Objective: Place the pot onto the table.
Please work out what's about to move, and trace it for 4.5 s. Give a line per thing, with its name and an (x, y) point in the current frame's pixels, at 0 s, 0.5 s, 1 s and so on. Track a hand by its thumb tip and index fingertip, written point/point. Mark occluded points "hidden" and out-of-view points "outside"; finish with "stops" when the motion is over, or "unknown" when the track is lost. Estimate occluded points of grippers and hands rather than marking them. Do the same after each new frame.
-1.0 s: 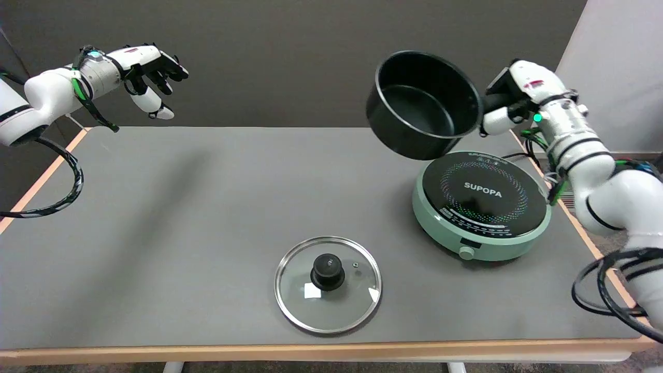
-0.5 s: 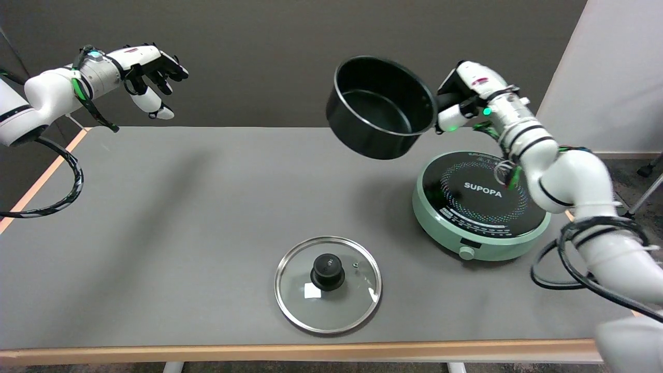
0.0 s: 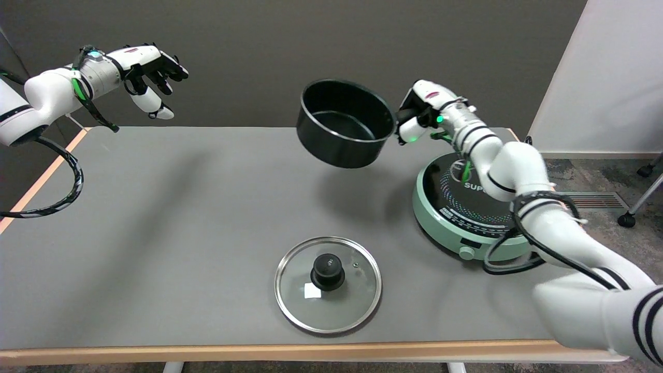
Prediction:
black saucepan: (350, 123) (319, 140) (304, 149) (304, 156) (298, 158) (295, 163) (294, 169) stops
right robot hand: (400, 140)/(400, 120) (370, 150)/(367, 132) (356, 160)/(354, 142) (355, 168)/(352, 151) (352, 168)/(348, 151) (352, 175)/(346, 141) (352, 183)/(345, 130) (355, 180)/(350, 108) (362, 159)/(361, 69) (379, 125)/(403, 29)

